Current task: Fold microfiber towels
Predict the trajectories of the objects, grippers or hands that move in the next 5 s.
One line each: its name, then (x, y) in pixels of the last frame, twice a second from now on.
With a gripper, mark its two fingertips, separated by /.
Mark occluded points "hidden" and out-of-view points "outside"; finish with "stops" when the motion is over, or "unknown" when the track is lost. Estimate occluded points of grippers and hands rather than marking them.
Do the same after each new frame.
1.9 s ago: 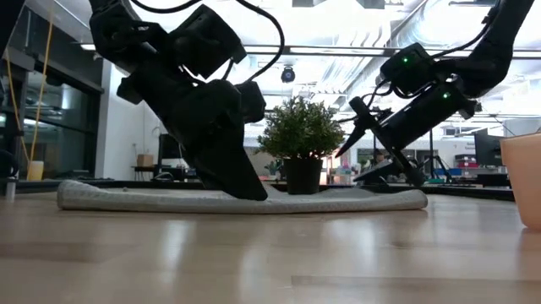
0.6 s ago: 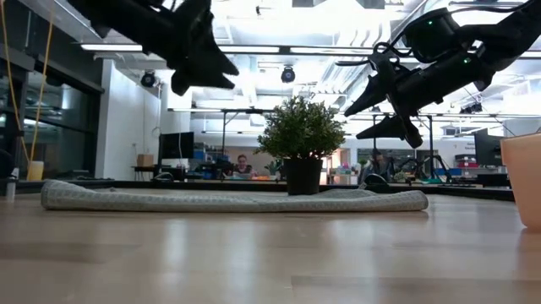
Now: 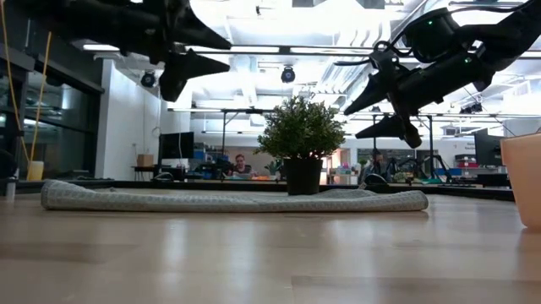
robot's left gripper: (230, 67)/(232, 50) (207, 66)/(208, 56) (157, 156)/(157, 156) (144, 211)/(144, 211) (147, 202)/(147, 202) (131, 160)/(131, 160) (95, 176)/(95, 176) (65, 200)/(64, 200) (82, 177)/(57, 173) (73, 208)/(44, 213) (72, 209)/(68, 210)
robot's right gripper: (344, 114)/(355, 134) (349, 102)/(354, 126) (358, 144)/(358, 145) (384, 188)/(384, 188) (405, 197)/(405, 197) (409, 174)/(409, 174) (427, 159)/(427, 159) (422, 159)/(422, 159) (419, 157)/(419, 157) (411, 153)/(411, 153) (387, 159)/(385, 161)

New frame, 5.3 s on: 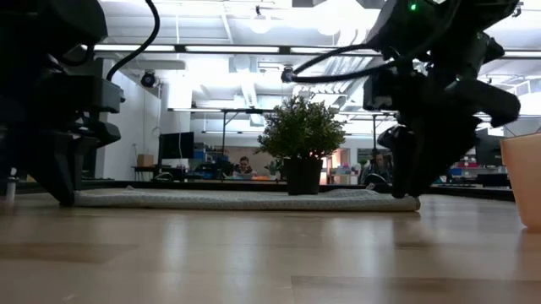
grey microfiber towel: (241, 198) (241, 198) (242, 198) (241, 195) (243, 189) (245, 183) (246, 182) (248, 182) (250, 188) (251, 195) (251, 195)
robot's left gripper: (70, 210)/(68, 210) (68, 210)/(67, 210) (68, 210)/(68, 211) (64, 179)/(64, 179) (74, 156)/(74, 156) (111, 157)/(111, 157) (113, 173)/(113, 173) (124, 167)/(124, 167) (126, 165)/(127, 165) (125, 163)/(132, 161) (155, 131)/(155, 125)
robot's right gripper: (409, 195)/(395, 196) (417, 213)/(402, 210) (405, 210)/(405, 210) (410, 178)/(410, 178) (399, 136)/(399, 136) (388, 156)/(388, 156) (379, 158)/(379, 158) (382, 160)/(382, 160) (378, 161)/(378, 161) (367, 157)/(377, 160) (374, 139)/(385, 146)

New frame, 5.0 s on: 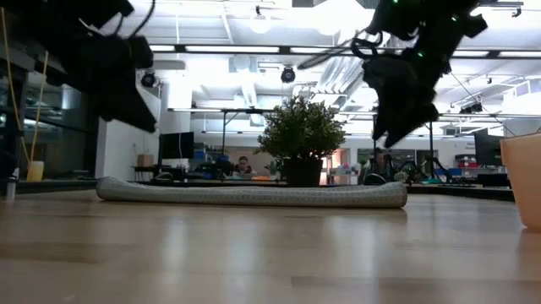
grey microfiber towel: (251, 195) (251, 195) (251, 195) (251, 195) (251, 195) (261, 194) (270, 185) (273, 193) (273, 195) (293, 196) (337, 197)
robot's left gripper: (155, 131)/(155, 125) (147, 182)/(144, 184) (135, 202)/(134, 203) (134, 202)/(134, 202) (134, 202)/(134, 202) (143, 193)/(143, 194) (171, 152)/(170, 153) (166, 171)/(165, 172) (158, 171)/(150, 175) (156, 161)/(147, 165) (172, 192)/(164, 199)
robot's right gripper: (374, 139)/(385, 146) (378, 144)/(385, 159) (400, 175)/(415, 189) (386, 181)/(411, 200) (368, 188)/(394, 208) (388, 203)/(393, 206) (403, 207)/(404, 207) (408, 204)/(409, 205) (408, 204)/(408, 204) (428, 205)/(428, 205) (472, 195)/(472, 195)

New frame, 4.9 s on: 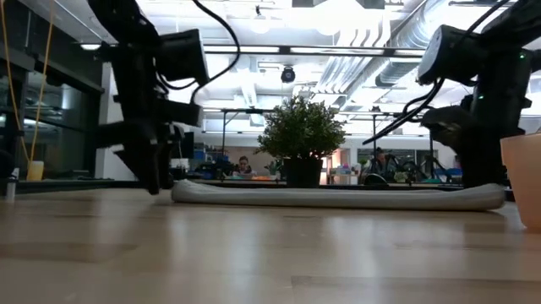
grey microfiber towel: (336, 198) (340, 195) (340, 193) (343, 196) (345, 198) (345, 198) (347, 198) (345, 197) (353, 197) (355, 195) (340, 190)
robot's left gripper: (166, 187)/(157, 193) (186, 197)/(180, 204) (183, 203)/(183, 203) (182, 203)/(182, 203) (181, 204)/(181, 204) (181, 204)/(181, 204) (181, 204)/(181, 204) (181, 204)/(181, 204) (181, 204)/(181, 204) (199, 201)/(199, 201) (203, 205)/(203, 205)
robot's right gripper: (469, 199)/(469, 199) (447, 165)/(447, 165) (434, 148)/(434, 148) (457, 174)/(457, 174) (456, 176)/(474, 182) (474, 181)/(508, 194) (463, 195)/(502, 212) (436, 197)/(470, 214) (467, 209)/(468, 210) (464, 177)/(465, 177) (411, 142)/(411, 142)

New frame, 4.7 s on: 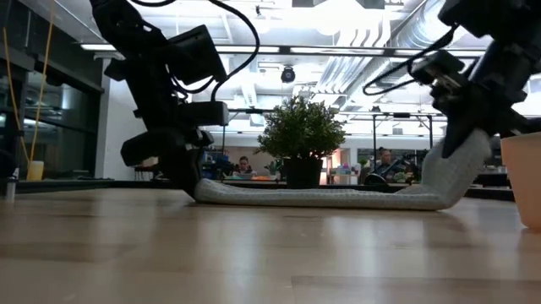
grey microfiber towel: (353, 193) (331, 188) (309, 183) (290, 180) (279, 181) (275, 186) (272, 190) (272, 190) (269, 191) (261, 191) (253, 191)
robot's left gripper: (200, 206)/(200, 206) (203, 205)/(203, 205) (203, 205)/(203, 205) (204, 205)/(204, 205) (205, 199)/(205, 199) (191, 197)/(191, 197) (200, 136)/(200, 136) (251, 130)/(251, 130) (226, 196)/(226, 196) (221, 201)/(221, 201) (206, 206)/(206, 206)
robot's right gripper: (446, 159)/(446, 159) (387, 139)/(387, 139) (310, 127)/(310, 127) (266, 139)/(266, 139) (254, 142)/(258, 146) (235, 108)/(250, 136) (283, 95)/(301, 121) (352, 137)/(370, 164) (337, 164)/(359, 193) (297, 169)/(319, 199) (290, 175)/(309, 200)

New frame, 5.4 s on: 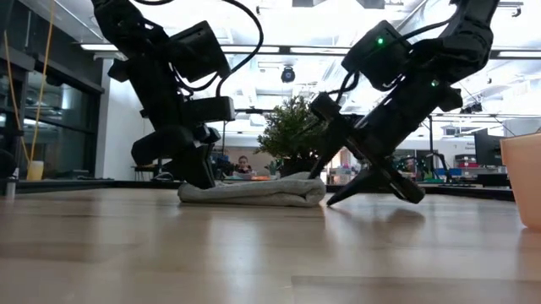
grey microfiber towel: (253, 192) (253, 192) (253, 192) (253, 192) (265, 192) (279, 192) (316, 197) (385, 211) (453, 225) (505, 206) (533, 135)
robot's left gripper: (206, 205)/(206, 205) (205, 206)/(205, 206) (206, 206)/(206, 206) (206, 206)/(206, 206) (207, 205)/(207, 205) (216, 155)/(216, 155) (210, 84)/(210, 84) stops
robot's right gripper: (307, 182)/(325, 201) (340, 179)/(360, 193) (326, 169)/(346, 185) (307, 182)/(328, 198) (295, 188)/(322, 211) (327, 203)/(329, 205) (370, 174)/(370, 175) (478, 107)/(478, 107) outside outside outside

